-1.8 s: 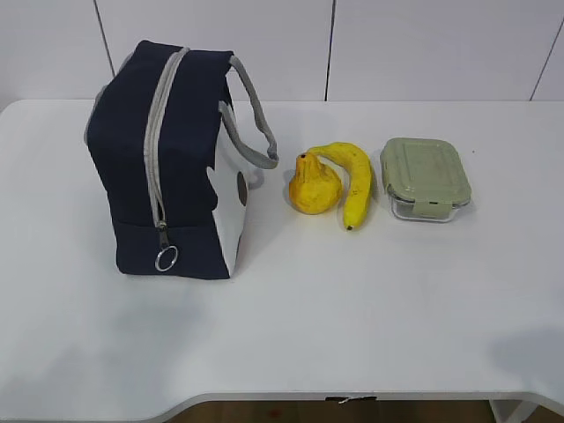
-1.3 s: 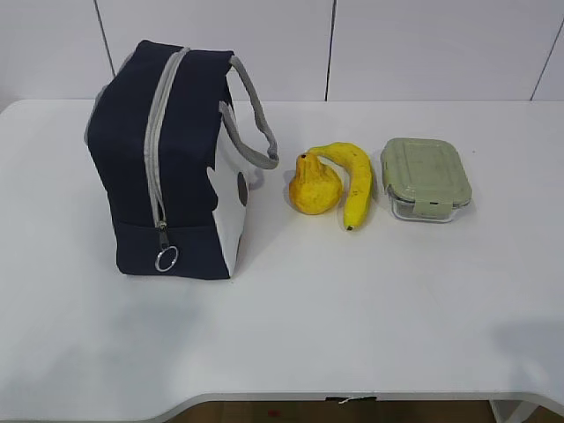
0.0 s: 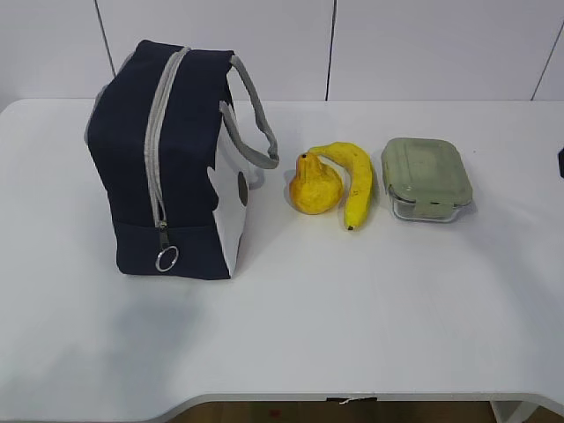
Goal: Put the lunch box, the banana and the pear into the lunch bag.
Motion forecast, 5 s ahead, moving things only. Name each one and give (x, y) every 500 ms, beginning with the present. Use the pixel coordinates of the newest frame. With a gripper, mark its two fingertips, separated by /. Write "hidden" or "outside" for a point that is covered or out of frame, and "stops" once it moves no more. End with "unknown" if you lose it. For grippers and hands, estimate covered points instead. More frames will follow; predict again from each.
robot's right gripper: outside (536, 124)/outside (516, 123)/(559, 137) (488, 104)/(519, 122) (508, 106)/(532, 128) (499, 137)/(522, 158) (490, 130)/(517, 156) (474, 139)/(498, 164) (460, 159)/(481, 184) (442, 162)/(463, 184) (439, 165)/(456, 185)

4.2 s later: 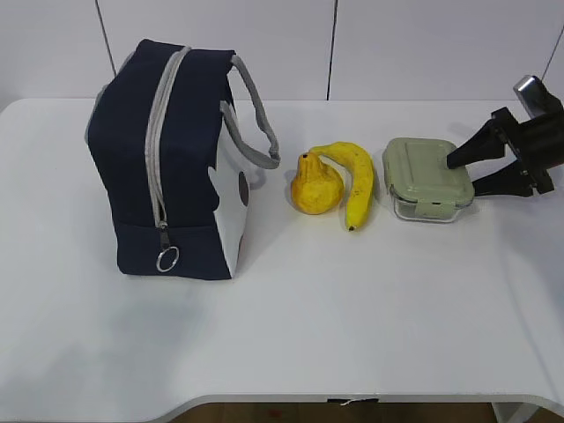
clear lunch box with green lid: (426, 179) (426, 179) (425, 178) (422, 177) (420, 177) (419, 176) (424, 176) (430, 171) (424, 160) (402, 143) (346, 101)
robot's right gripper: (451, 163)/(472, 187) (442, 164)/(462, 185) (437, 166)/(454, 187) (437, 166)/(450, 183) (436, 164)/(449, 181) (436, 165)/(448, 182) (441, 162)/(454, 179) (448, 151)/(463, 169) (447, 142)/(463, 160) (417, 126)/(434, 143) (367, 86)/(381, 109)

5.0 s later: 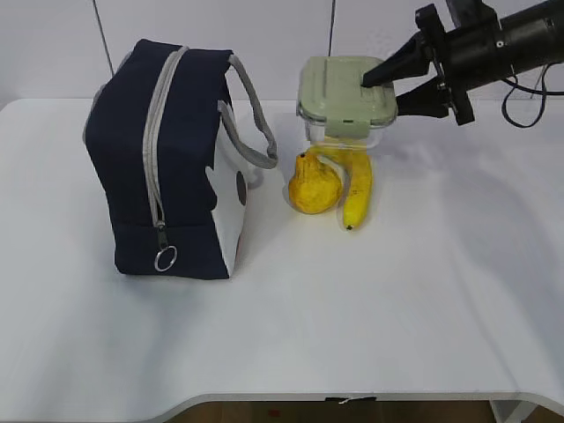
navy lunch bag: (169, 162) (169, 162) (169, 162) (170, 162) (172, 163) (169, 158) (166, 157) (178, 157) (196, 167) (206, 174) (211, 174)
clear lunch box with green lid: (346, 101) (304, 73) (265, 29) (242, 1) (241, 5) (244, 38) (247, 90) (231, 119) (218, 151) (220, 170) (223, 174)
yellow banana: (354, 176) (354, 176) (354, 176) (354, 176) (354, 176) (354, 176) (354, 176) (354, 176) (360, 181) stops
robot's left gripper: outside outside (24, 77)/(47, 75) (97, 70)/(118, 64) (123, 114)/(141, 108) (138, 88)/(139, 87) (146, 54)/(148, 53) (176, 60)/(178, 59) (188, 89)/(189, 88) (191, 110)/(192, 109) (191, 120)/(192, 119)
robot's right gripper: (367, 86)/(381, 109) (329, 58)/(340, 87) outside/(304, 25) outside outside/(280, 10) outside/(277, 24) (281, 89)/(299, 108) (242, 91)/(261, 111) (226, 143)/(244, 160) (229, 151)/(247, 167) (232, 159)/(252, 173)

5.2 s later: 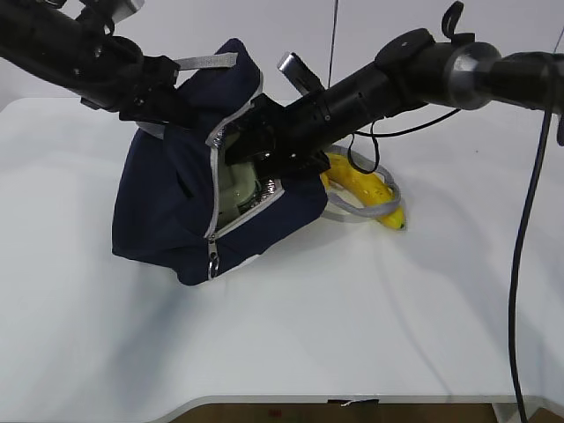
navy lunch bag: (211, 174) (215, 174) (212, 172) (208, 168) (200, 164) (184, 168) (171, 180) (168, 180) stops
clear lunch box with green lid: (224, 174) (236, 181) (231, 183) (223, 184) (211, 183) (196, 183) (187, 183) stops
robot's left gripper: (190, 120)/(192, 119) (190, 120)/(192, 120) (191, 122)/(193, 122) (195, 110)/(196, 109) (158, 95)/(159, 94) (114, 131)/(115, 130) (78, 170)/(80, 170) (74, 171)/(76, 171) (70, 174)/(71, 173) stops
robot's right gripper: (231, 159)/(253, 174) (239, 145)/(265, 158) (260, 126)/(289, 134) (327, 58)/(361, 55) (350, 88)/(386, 82) (364, 101)/(400, 93) (376, 106)/(411, 95) (368, 148)/(401, 137) (360, 167)/(390, 158) (358, 188)/(387, 179) (356, 192)/(385, 184)

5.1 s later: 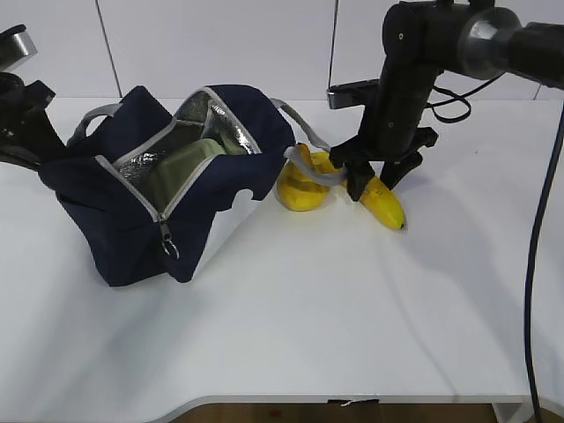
navy lunch bag: (167, 181) (168, 181) (173, 178) (181, 171) (181, 162) (175, 158) stops
yellow banana: (363, 183) (361, 183) (366, 142) (333, 96) (294, 77) (275, 96) (241, 117) (222, 121) (207, 120) (193, 120) (189, 133)
robot's left gripper: (70, 174)/(71, 173) (71, 172)/(73, 172) (73, 171)/(75, 170) (108, 132)/(109, 131) (128, 85)/(129, 84) (130, 66)/(131, 64) stops
robot's right gripper: (354, 193)/(383, 185) (357, 195)/(379, 188) (370, 186)/(387, 181) (355, 94)/(375, 94) (302, 100)/(321, 103) (290, 137)/(309, 141) (258, 141)/(276, 148) (224, 144)/(242, 156) (219, 122)/(236, 134) (193, 140)/(210, 152) (189, 139)/(221, 159)

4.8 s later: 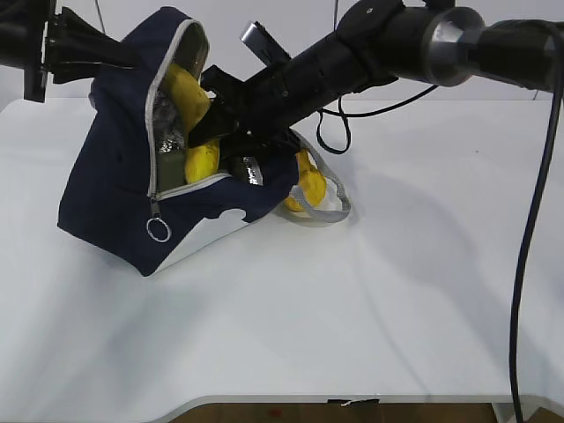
navy lunch bag: (171, 156) (171, 159) (141, 160) (133, 165) (122, 169) (99, 176) (85, 178) (78, 180) stops
clear lunch box with green lid: (186, 184) (185, 186) (166, 187) (157, 187) (150, 187) hidden hidden hidden hidden hidden hidden
yellow banana: (194, 120) (183, 154) (145, 160) (138, 161) (127, 162) (102, 164) (87, 166) (79, 167) stops
robot's left gripper: (133, 65)/(133, 63) (122, 80)/(122, 78) (45, 113)/(46, 112) (14, 141)/(15, 140) (4, 151)/(6, 150) outside outside stops
robot's right gripper: (194, 140)/(214, 153) (188, 145)/(224, 165) (234, 133)/(272, 137) (266, 138)/(306, 138) (291, 92)/(332, 87) (312, 99)/(353, 89) (305, 136)/(344, 128) (290, 143)/(327, 136) (284, 157)/(319, 150) (283, 156)/(318, 148) (286, 162)/(316, 156)

